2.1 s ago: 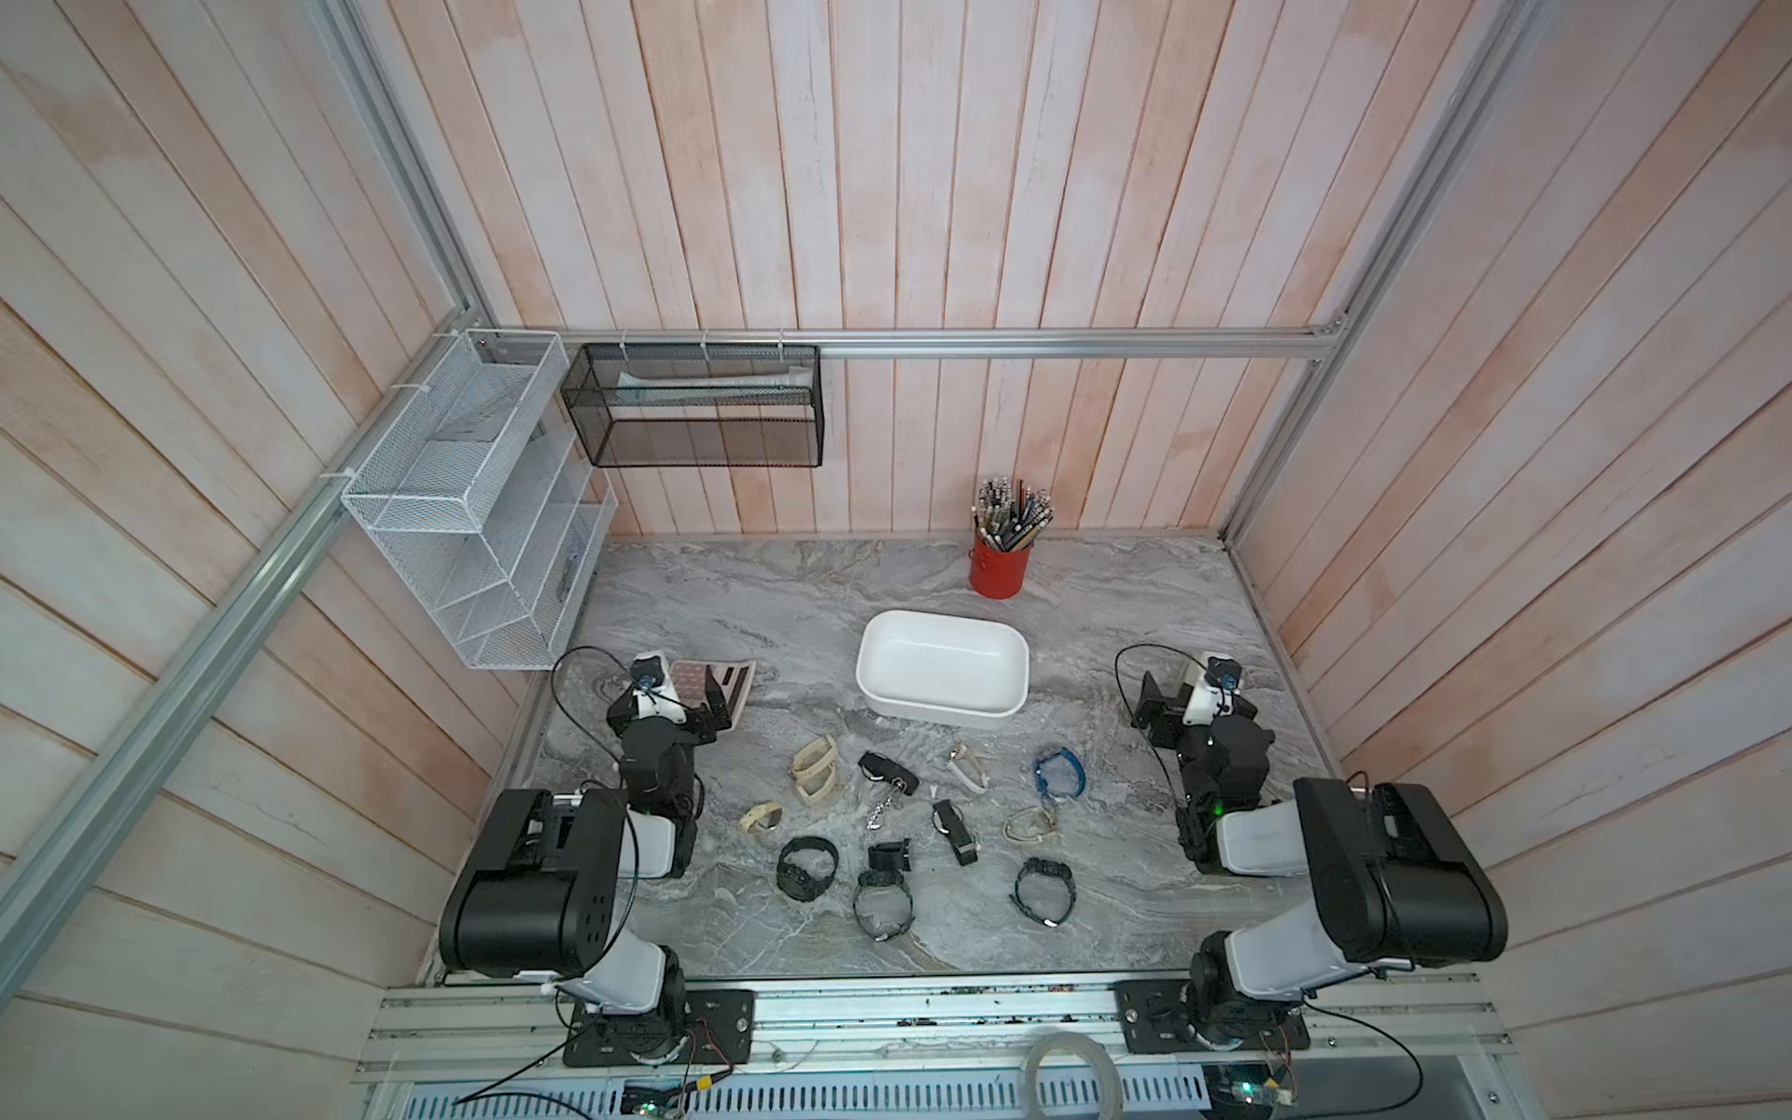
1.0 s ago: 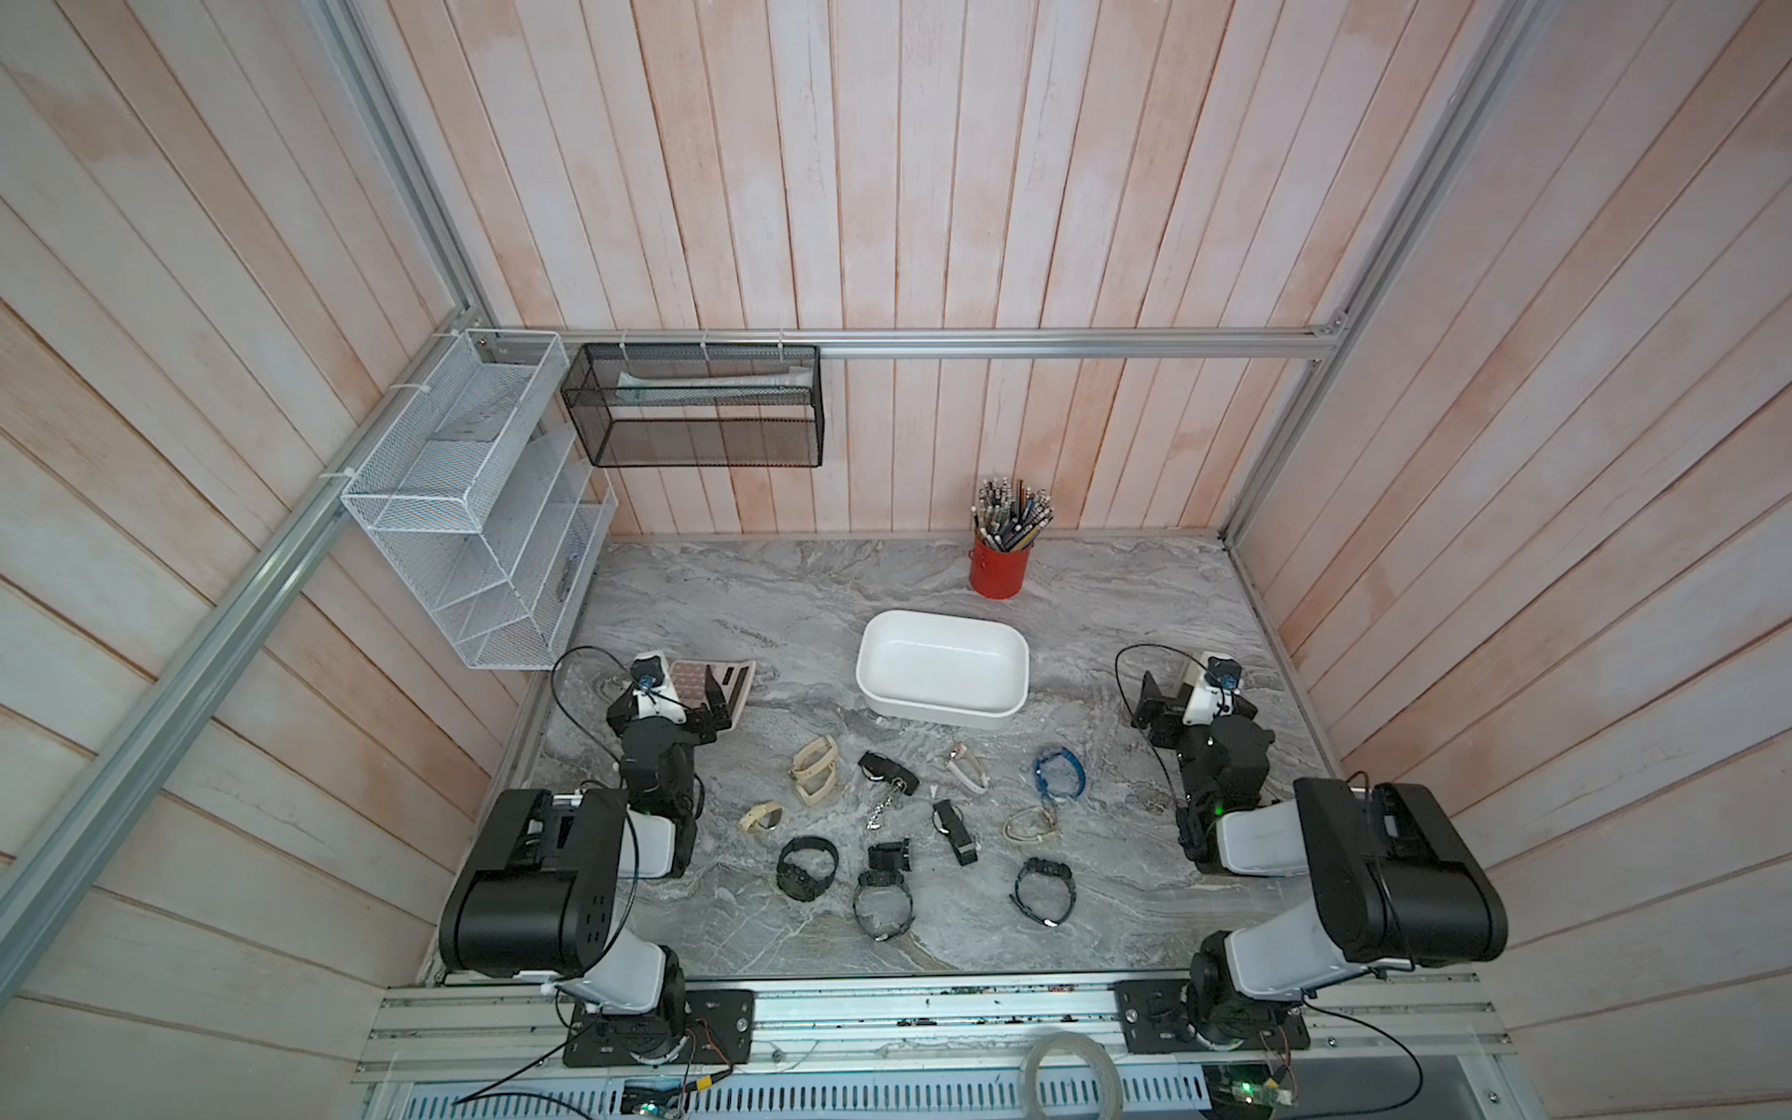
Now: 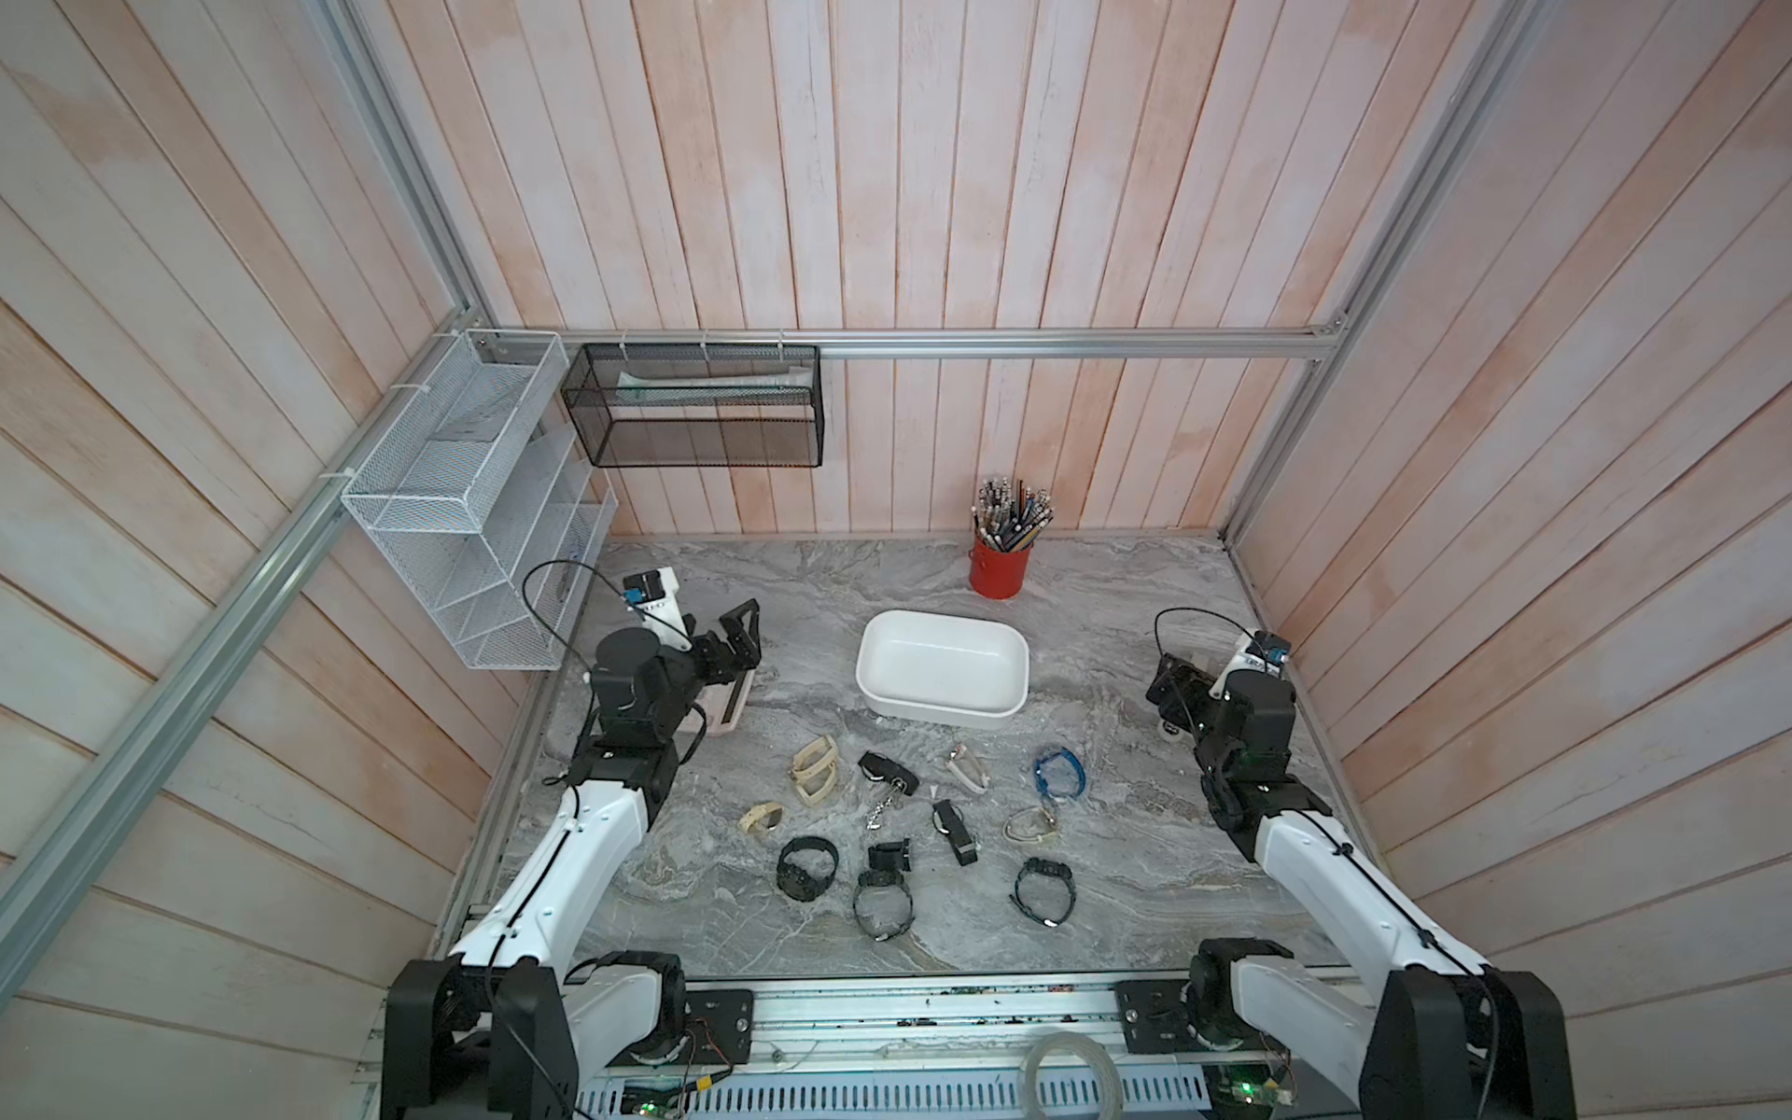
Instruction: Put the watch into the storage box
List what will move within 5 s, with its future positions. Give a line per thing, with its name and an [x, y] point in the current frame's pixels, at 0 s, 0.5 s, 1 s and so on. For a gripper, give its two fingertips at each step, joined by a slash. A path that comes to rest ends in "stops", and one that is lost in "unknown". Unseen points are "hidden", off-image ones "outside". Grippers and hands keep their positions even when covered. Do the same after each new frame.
blue watch: [1058, 773] [1058, 773] [1058, 773] [1051, 732] [1044, 686] [1008, 648] [959, 645] [944, 653] stops
robot's left gripper: [695, 617]/[757, 606] [830, 595]/[889, 614] [854, 611]/[913, 640] [855, 614]/[915, 644] [849, 619]/[911, 650] [819, 627]/[886, 658] [801, 633]/[871, 664] [795, 640]/[865, 668] [788, 645]/[860, 673] [791, 650]/[862, 678] [802, 691]/[850, 703]
robot's right gripper: [1165, 657]/[1217, 685] [1091, 728]/[1129, 743] [1079, 764]/[1105, 774] [1079, 777]/[1085, 779] [1092, 737]/[1095, 738] [1018, 641]/[1021, 641] [978, 642]/[981, 642] [960, 652]/[963, 651] [948, 658]/[966, 655] [977, 638]/[1028, 636] [986, 653]/[1037, 648]

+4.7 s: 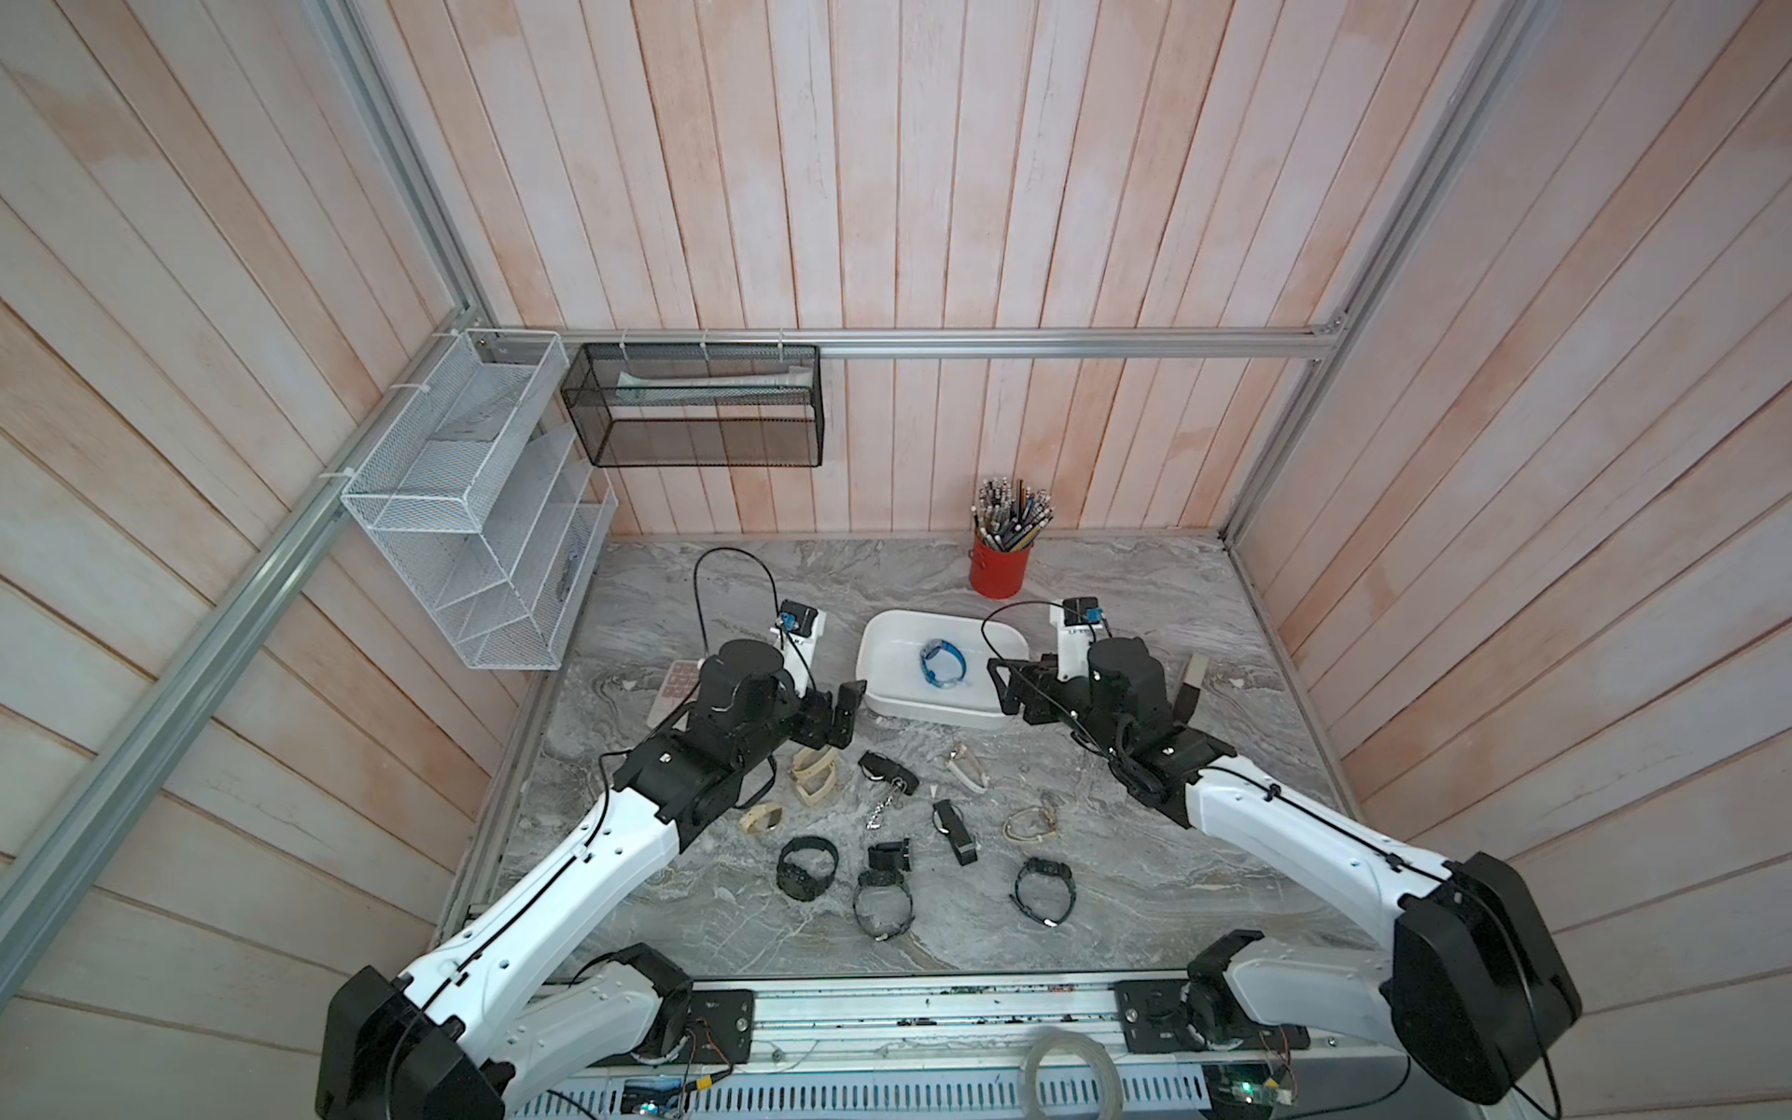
robot's left gripper: [795, 663]/[864, 687] [793, 716]/[840, 724] [796, 742]/[832, 743] [801, 744]/[833, 746] [807, 747]/[834, 751] [816, 758]/[827, 759] [825, 746]/[827, 746] [853, 663]/[854, 663] [927, 611]/[928, 611] [929, 630]/[930, 630] [910, 643]/[912, 643]
robot's right gripper: [989, 663]/[1040, 659] [980, 654]/[1030, 649] [981, 651]/[1030, 646] [982, 653]/[1031, 647] [984, 657]/[1033, 650] [986, 659]/[1035, 651] [988, 659]/[1037, 652] [997, 656]/[1047, 651] [1025, 669]/[1077, 666] stops

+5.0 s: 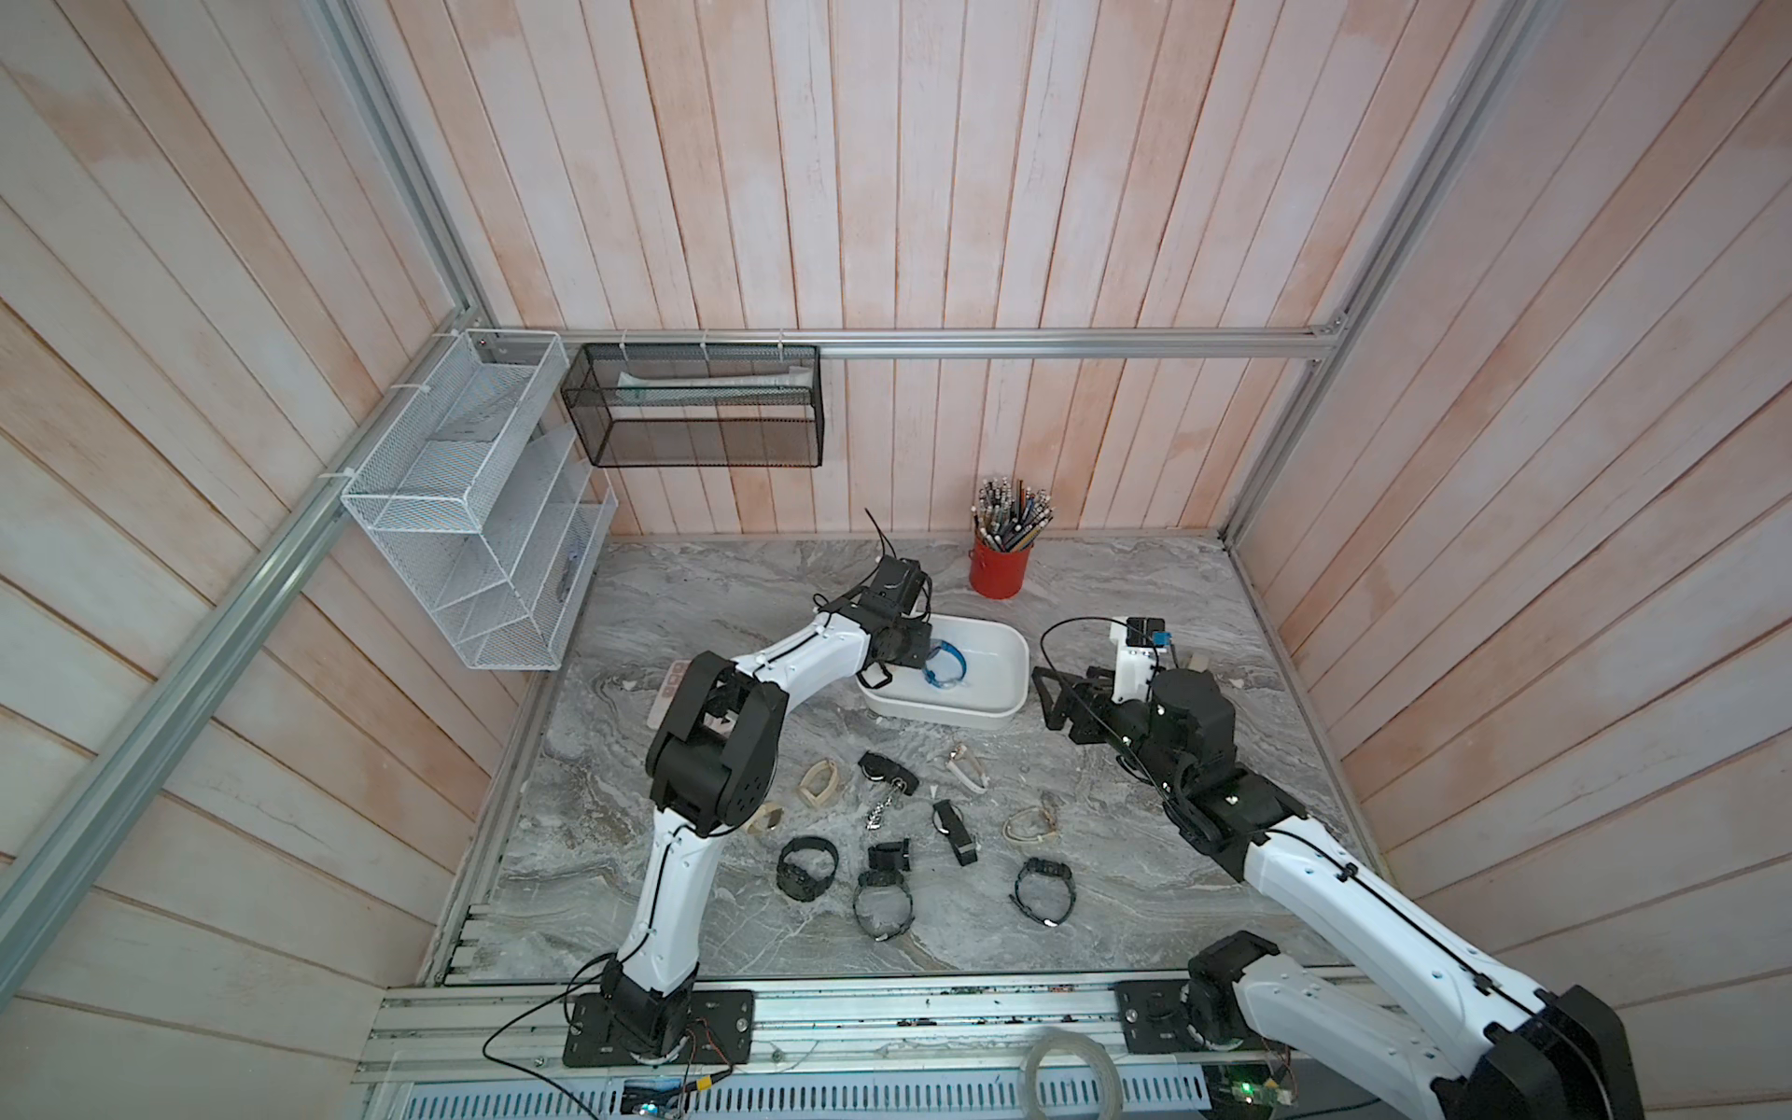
robot's left gripper: [909, 643]/[911, 643] [893, 627]/[936, 633] [848, 629]/[912, 639] [819, 672]/[882, 679] [812, 665]/[876, 671] [805, 659]/[870, 665] [798, 659]/[863, 664] [792, 661]/[859, 666] [790, 660]/[857, 665] [778, 670]/[846, 675] [768, 679]/[837, 682]
robot's right gripper: [1036, 671]/[1087, 672] [1037, 672]/[1089, 673] [1035, 682]/[1086, 688] [1009, 712]/[1054, 714] [994, 783]/[1025, 780] [988, 818]/[1014, 814] [993, 829]/[1018, 826] [1001, 812]/[1004, 812] [1016, 754]/[1019, 753] [1005, 658]/[1009, 657] [981, 657]/[984, 656]

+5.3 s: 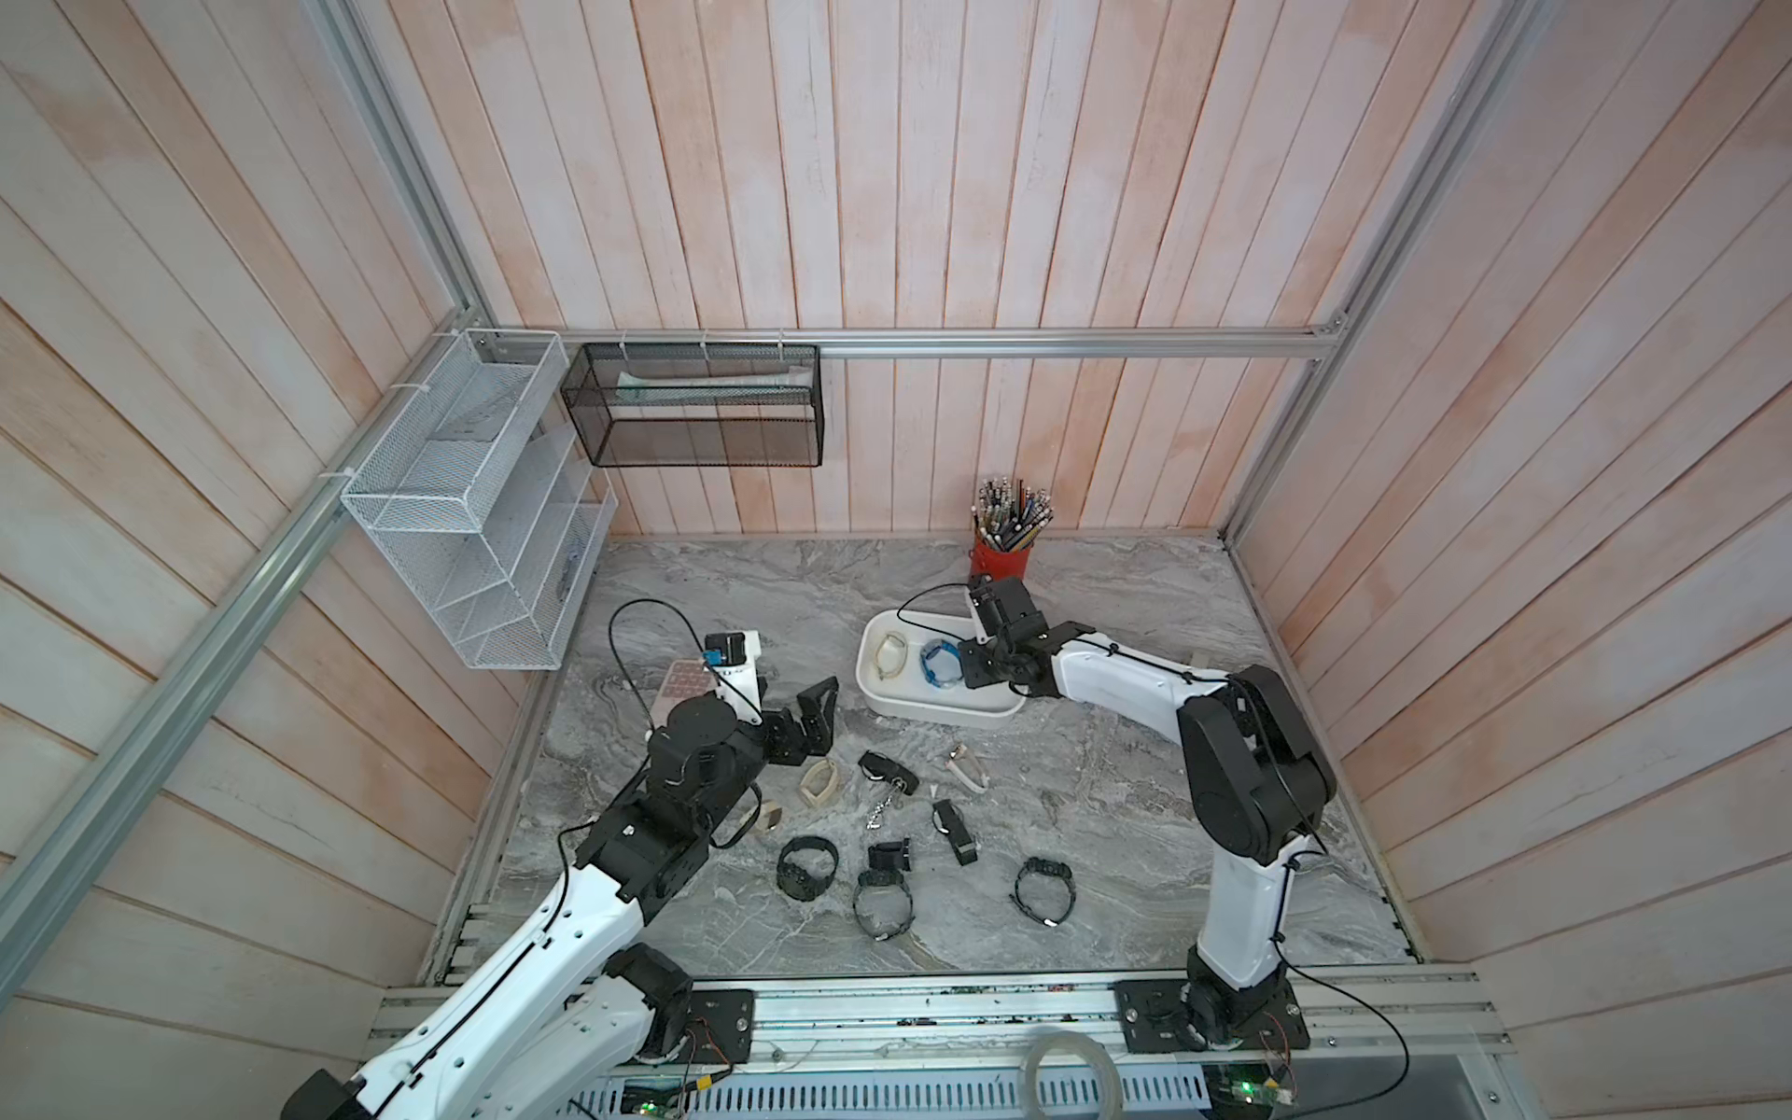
robot's left gripper: [767, 681]/[835, 683] [767, 682]/[836, 684] [770, 680]/[838, 682] [783, 676]/[849, 679] [750, 723]/[814, 715] [728, 810]/[782, 787] [727, 828]/[775, 805] [736, 822]/[776, 803] [745, 811]/[763, 802] [757, 806]/[762, 804] [745, 819]/[784, 800]
robot's right gripper: [974, 658]/[977, 657] [970, 659]/[972, 658] [954, 642]/[990, 636] [998, 700]/[1048, 694] [984, 673]/[1034, 668] stops

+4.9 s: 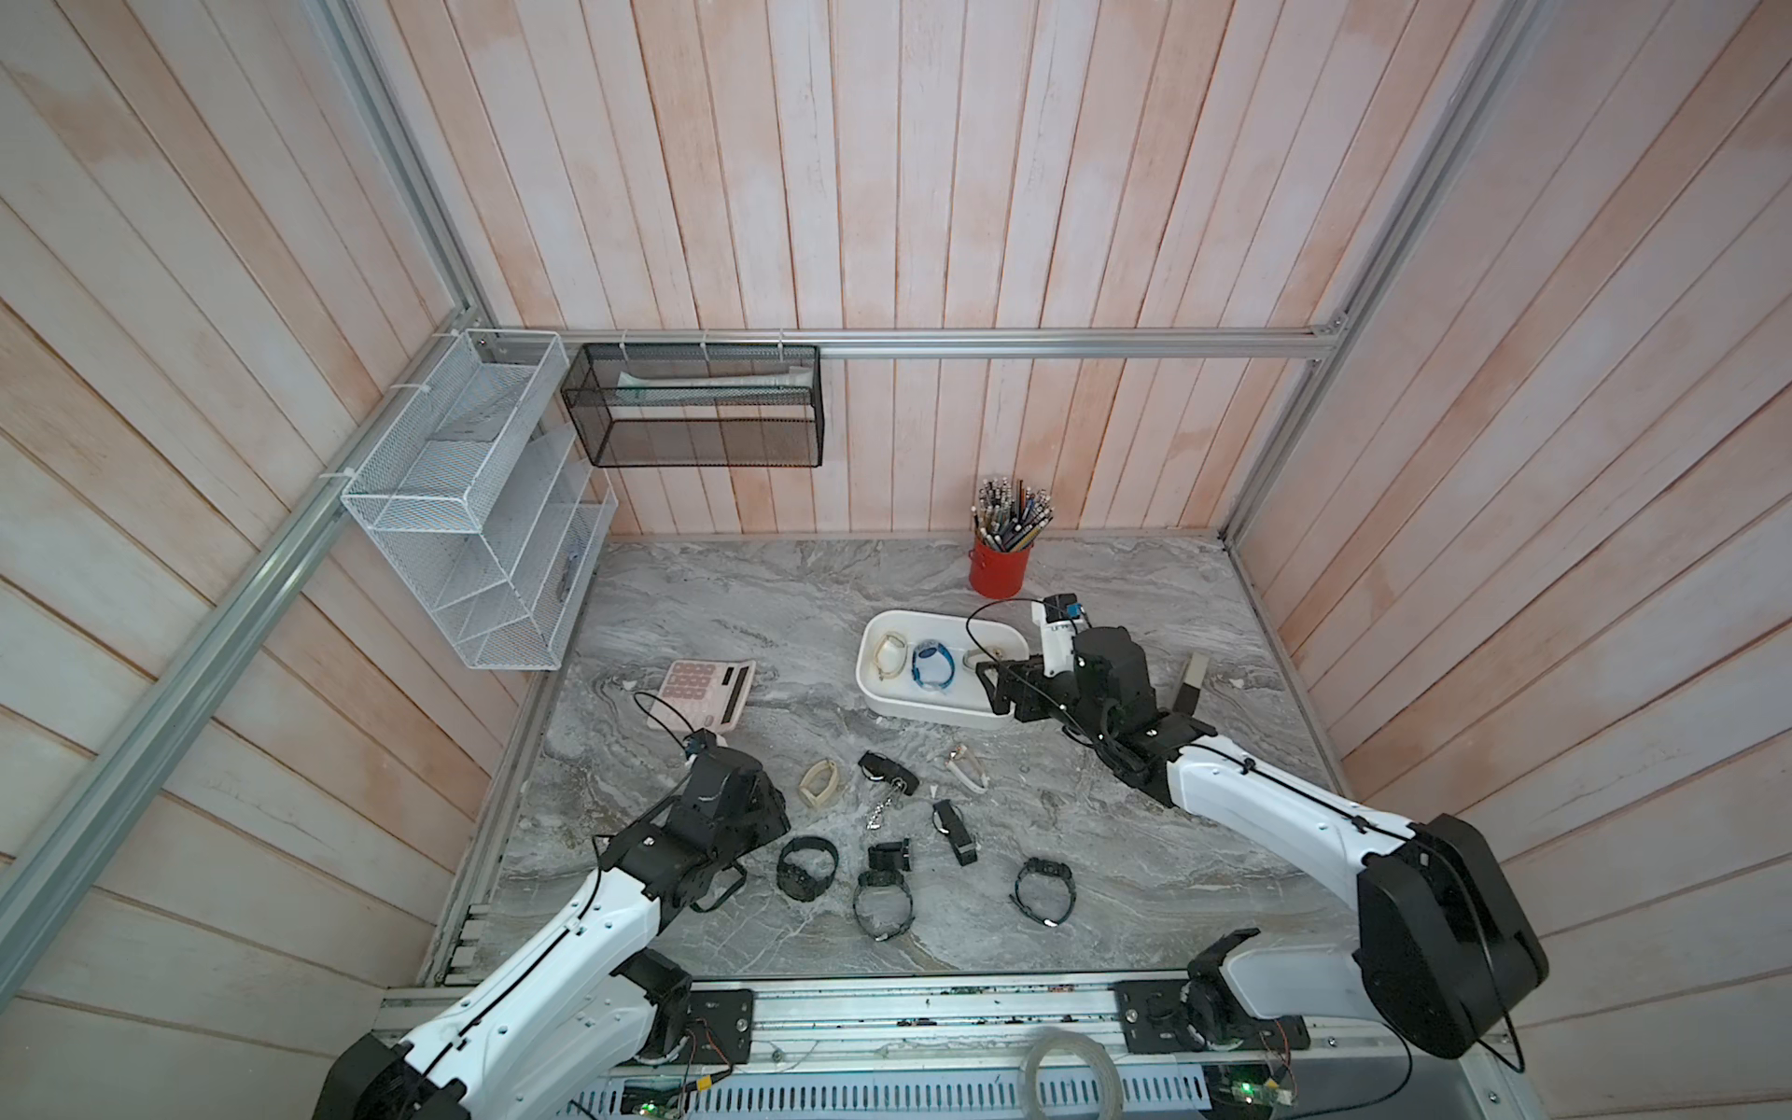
small beige watch: hidden hidden hidden hidden [896, 641] [943, 664] [972, 682] stops
robot's left gripper: [743, 818]/[782, 799] [761, 820]/[787, 807] [771, 809]/[774, 808] [809, 741]/[812, 740] [892, 635]/[895, 635] [957, 650]/[960, 651] [968, 684]/[970, 685] [949, 667]/[995, 676] [881, 649]/[945, 663] [804, 702]/[869, 704] [800, 704]/[865, 703]
robot's right gripper: [977, 668]/[1028, 661] [978, 669]/[1029, 662] [979, 675]/[1030, 668] [987, 674]/[1038, 667] [1011, 684]/[1065, 678] [1023, 687]/[1078, 683] [1025, 685]/[1081, 682] [1026, 685]/[1081, 682] [1023, 688]/[1077, 686] [1011, 713]/[1049, 710] [984, 757]/[1012, 752]

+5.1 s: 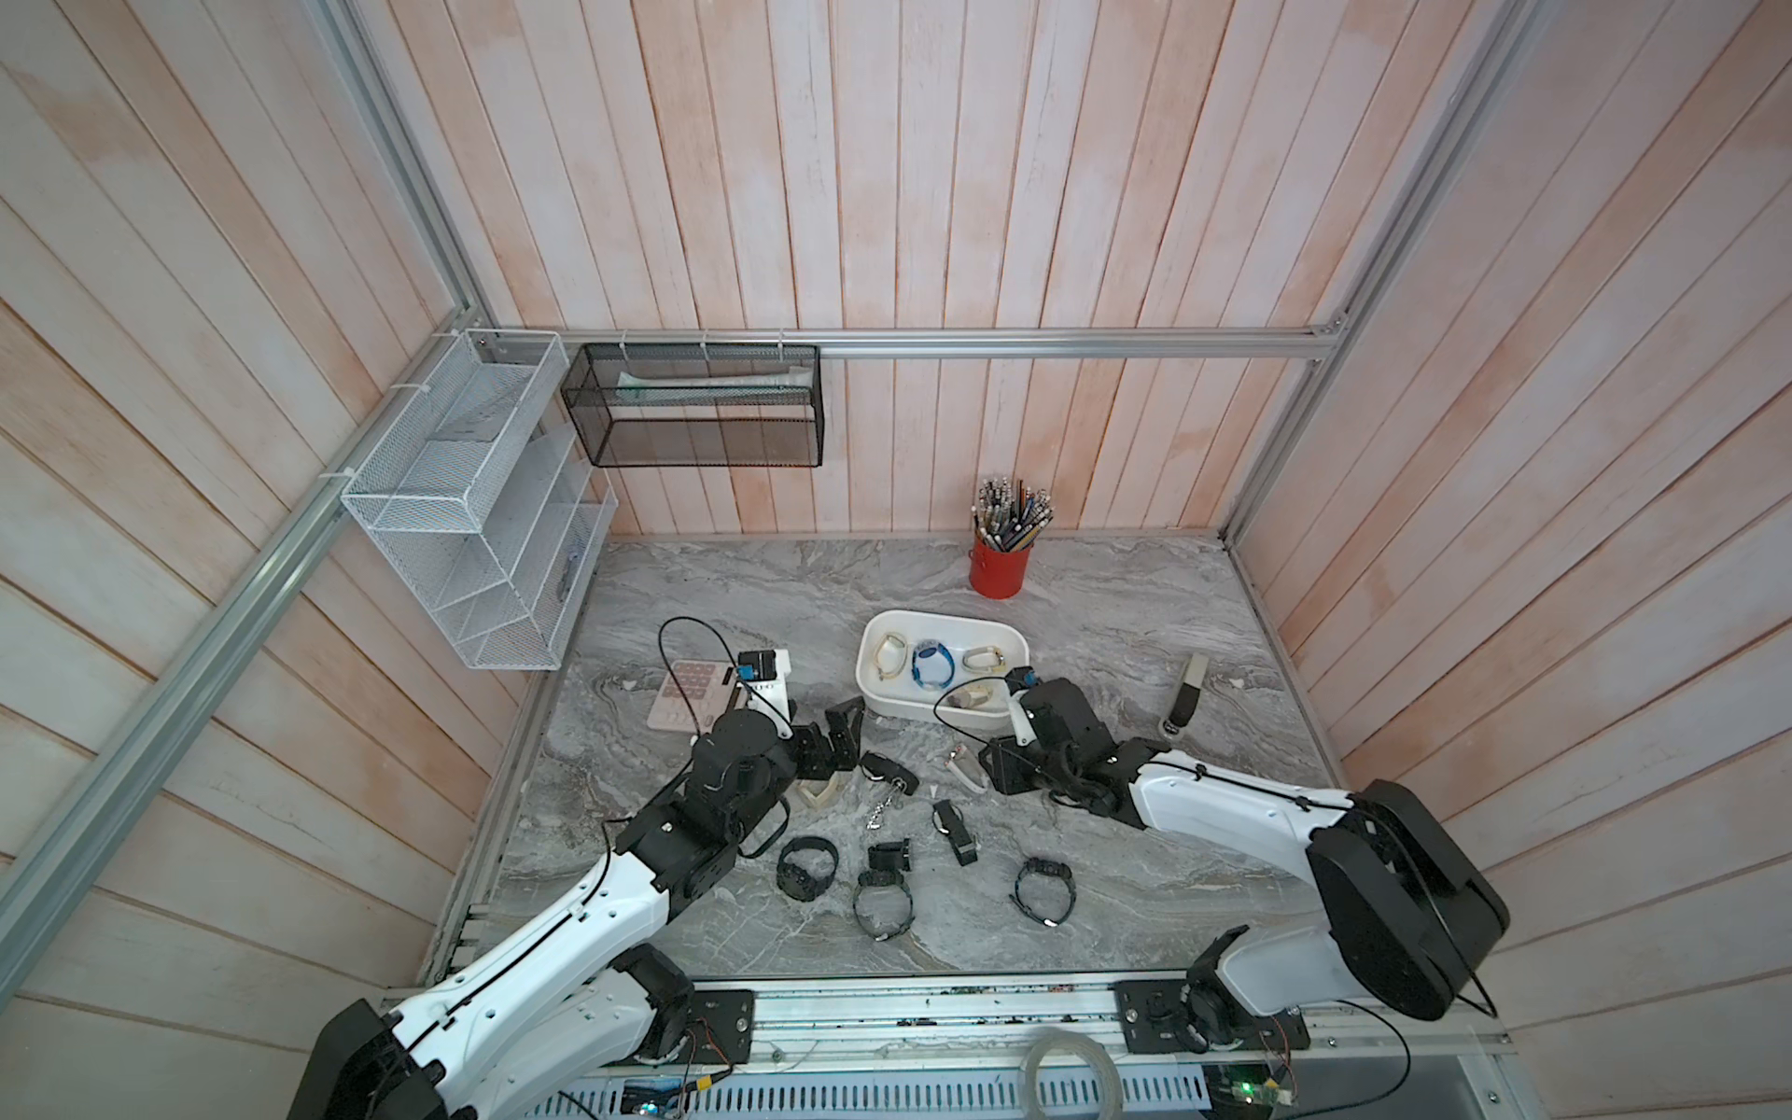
rose gold metal watch: [966, 764] [966, 764] [976, 735] [986, 706] [1010, 636] [983, 641] [983, 653] stops
robot's left gripper: [797, 703]/[862, 702] [787, 708]/[853, 706] [783, 710]/[849, 708] [780, 715]/[846, 710] [771, 726]/[835, 719] [767, 734]/[831, 725] [767, 737]/[831, 726] [775, 739]/[837, 728] [790, 754]/[842, 744] [814, 763]/[853, 757] [822, 771]/[856, 766]
robot's right gripper: [979, 758]/[1006, 753] [969, 773]/[988, 769] [972, 766]/[974, 765] [991, 712]/[994, 711] [1019, 646]/[1022, 645] [996, 653]/[999, 652] [984, 659]/[1010, 653] [1007, 632]/[1059, 624] [1017, 683]/[1071, 677] stops

